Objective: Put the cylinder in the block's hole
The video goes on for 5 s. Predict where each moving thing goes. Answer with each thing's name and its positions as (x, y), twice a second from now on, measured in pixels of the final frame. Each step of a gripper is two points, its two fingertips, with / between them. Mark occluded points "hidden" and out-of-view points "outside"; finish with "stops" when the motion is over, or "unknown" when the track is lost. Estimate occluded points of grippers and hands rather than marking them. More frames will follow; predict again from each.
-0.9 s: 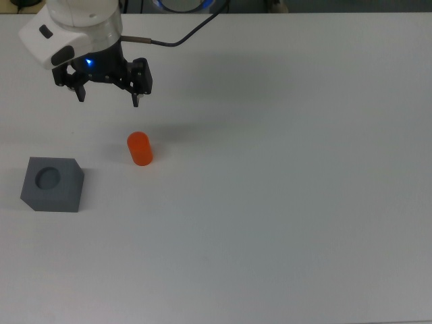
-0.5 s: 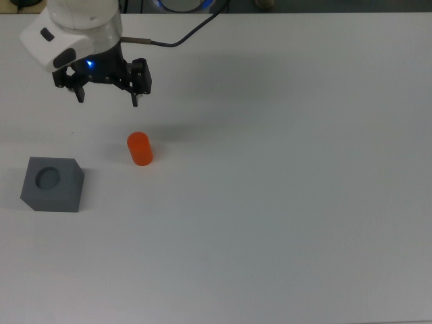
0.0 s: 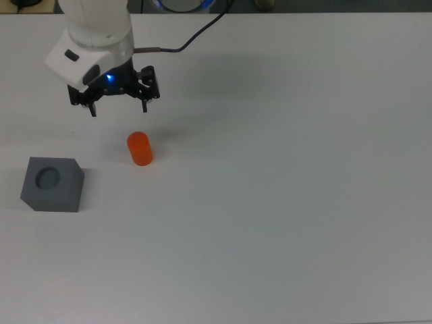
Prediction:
orange cylinder: (140, 148) (140, 148) (141, 148) (143, 147) (146, 146) (142, 147) (99, 149) (55, 159) (39, 162) stops
gripper: (96, 113)/(143, 109) (120, 141)/(161, 133) (126, 150)/(166, 141) (135, 151)/(159, 145) (136, 151)/(157, 146) (132, 151)/(153, 146) (87, 149)/(111, 148) (34, 152)/(61, 154) (21, 156)/(48, 159) (20, 159)/(45, 163) (19, 159)/(45, 162)

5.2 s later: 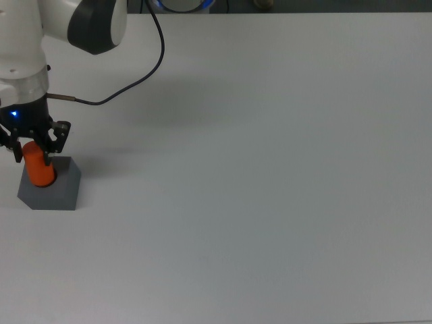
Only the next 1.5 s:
gripper: (21, 159)/(47, 162) (25, 159)/(56, 163) (11, 144)/(61, 149) (53, 102)/(103, 102)

